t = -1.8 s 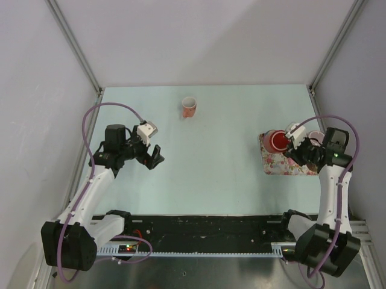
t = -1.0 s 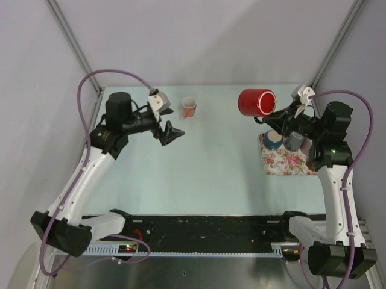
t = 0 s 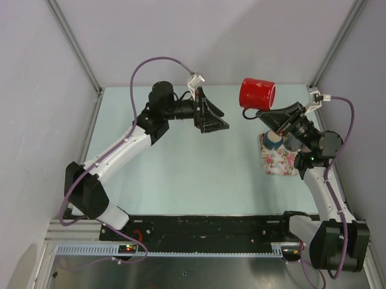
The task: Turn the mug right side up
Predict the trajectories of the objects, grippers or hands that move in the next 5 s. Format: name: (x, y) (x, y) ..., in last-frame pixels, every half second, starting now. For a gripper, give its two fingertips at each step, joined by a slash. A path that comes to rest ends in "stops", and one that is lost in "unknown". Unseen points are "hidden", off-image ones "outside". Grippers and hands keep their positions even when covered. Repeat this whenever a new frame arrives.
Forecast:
red mug: (257, 95) (252, 97) (245, 100) (242, 101) (242, 101) (242, 101) (240, 101) (238, 100) (237, 100) (235, 99) (230, 101)
robot's left gripper: (225, 115)/(229, 126) (235, 117)/(234, 124) (240, 120)/(234, 126) (239, 121)/(236, 125) (238, 121)/(236, 122) (238, 120)/(237, 121) (236, 121)/(235, 122) (234, 119)/(234, 120) (234, 121)/(233, 121) (231, 118)/(231, 119) (224, 117)/(225, 117)
robot's right gripper: (257, 112)/(257, 111) (252, 115)/(252, 114) (245, 118)/(245, 117) (243, 119)/(243, 118) (241, 119)/(241, 118) (241, 119)/(241, 118) (239, 119)/(239, 118) (237, 118)/(237, 117) (237, 118)/(238, 117) (238, 121)/(240, 114) (238, 124)/(245, 113)

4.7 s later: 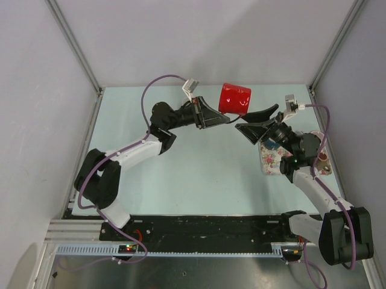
red mug: (235, 99) (225, 102) (216, 104) (210, 105) (214, 104) (212, 107) stops
robot's left gripper: (229, 118)/(229, 118) (218, 117)/(219, 117) (210, 114)/(212, 114) (204, 114)/(206, 115) (209, 113)/(211, 113) (208, 114)/(210, 115) stops
robot's right gripper: (237, 123)/(241, 114) (242, 125)/(251, 114) (251, 128)/(265, 115) (253, 130)/(268, 117) (255, 130)/(271, 118) (256, 130)/(272, 118) (257, 130)/(273, 118) stops

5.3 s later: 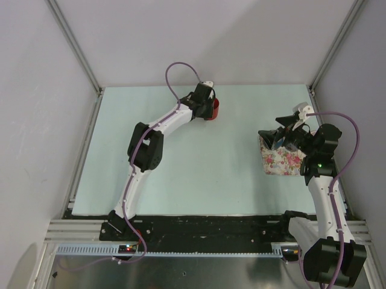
robot's left gripper: (206, 114)/(212, 115) (201, 115)/(218, 116) (208, 110)/(225, 112) (202, 110)/(219, 115) (190, 123)/(204, 136) (184, 134)/(195, 151) (184, 138)/(194, 155) (183, 140)/(193, 157) stops
robot's right gripper: (259, 131)/(276, 118) (260, 130)/(277, 118) (267, 127)/(284, 117) (282, 137)/(302, 126) (310, 159)/(329, 150) (318, 169)/(334, 157) (318, 164)/(331, 152) (315, 159)/(325, 147) (314, 168)/(322, 157) (313, 168)/(319, 159) (315, 162)/(322, 153)

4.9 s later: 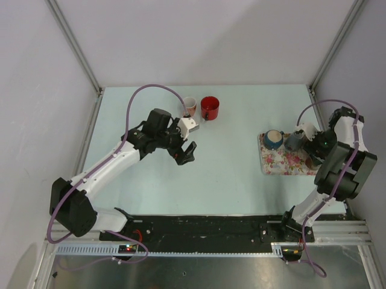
brown patterned mug: (314, 160) (305, 151) (289, 134) (271, 113) (258, 104) (243, 109) (234, 117) (232, 119) (229, 121) (227, 125) (228, 126)
robot's left gripper: (184, 142)/(194, 159) (184, 138)/(194, 154) (186, 126)/(198, 144) (202, 114)/(210, 132) (215, 124)/(218, 141) (222, 134)/(220, 150) (225, 137)/(223, 152) (225, 140)/(225, 146) (224, 138)/(224, 144) (222, 138)/(223, 139) (223, 138)/(224, 139)
robot's right gripper: (315, 164)/(321, 155) (309, 157)/(316, 146) (288, 142)/(296, 131) (269, 118)/(277, 109) (259, 106)/(263, 98) (242, 115)/(239, 108) (236, 121)/(233, 115) (232, 124)/(230, 117) (230, 128)/(228, 119) (227, 134)/(225, 125) (230, 134)/(228, 125)

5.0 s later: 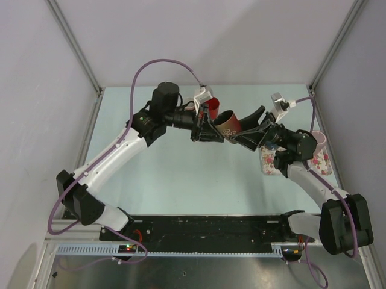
brown patterned mug: (229, 126) (225, 115) (216, 107) (214, 104) (217, 104) (218, 98) (218, 100) (218, 100) (218, 100) (219, 99) (226, 99)
robot's left gripper: (224, 138)/(224, 139) (222, 127)/(222, 128) (213, 119)/(214, 120) (210, 115)/(211, 116) (214, 113)/(215, 114) (215, 108)/(216, 109) (215, 110)/(216, 111) (215, 110)/(216, 110) (215, 110)/(216, 111) (216, 109)/(216, 109) (219, 107)/(220, 107)
robot's right gripper: (230, 134)/(229, 124) (251, 124)/(252, 112) (256, 132)/(266, 116) (261, 139)/(274, 125) (261, 152)/(273, 136) (258, 157)/(269, 138) stops

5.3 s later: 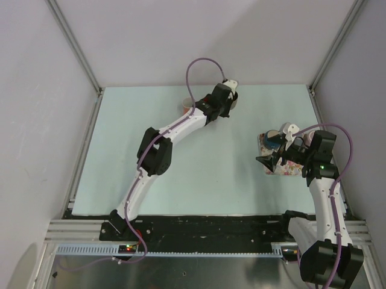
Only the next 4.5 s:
brown patterned mug: (230, 100) (232, 104) (231, 107) (229, 110) (227, 111) hidden hidden (221, 102) stops
robot's left gripper: (226, 109)/(227, 110) (230, 115)/(231, 115) (230, 118)/(231, 118) (225, 122)/(226, 123) (224, 122)/(228, 123) (224, 123)/(230, 125) (219, 108)/(236, 113) (189, 90)/(206, 92) (137, 116)/(155, 120) (121, 130)/(141, 135)
robot's right gripper: (256, 157)/(267, 139) (258, 156)/(270, 139) (259, 156)/(270, 138) (258, 156)/(270, 139) (259, 156)/(270, 138) (259, 155)/(270, 138) (250, 139)/(264, 126) (238, 103)/(252, 99) (227, 85)/(240, 89) (214, 88)/(226, 91)

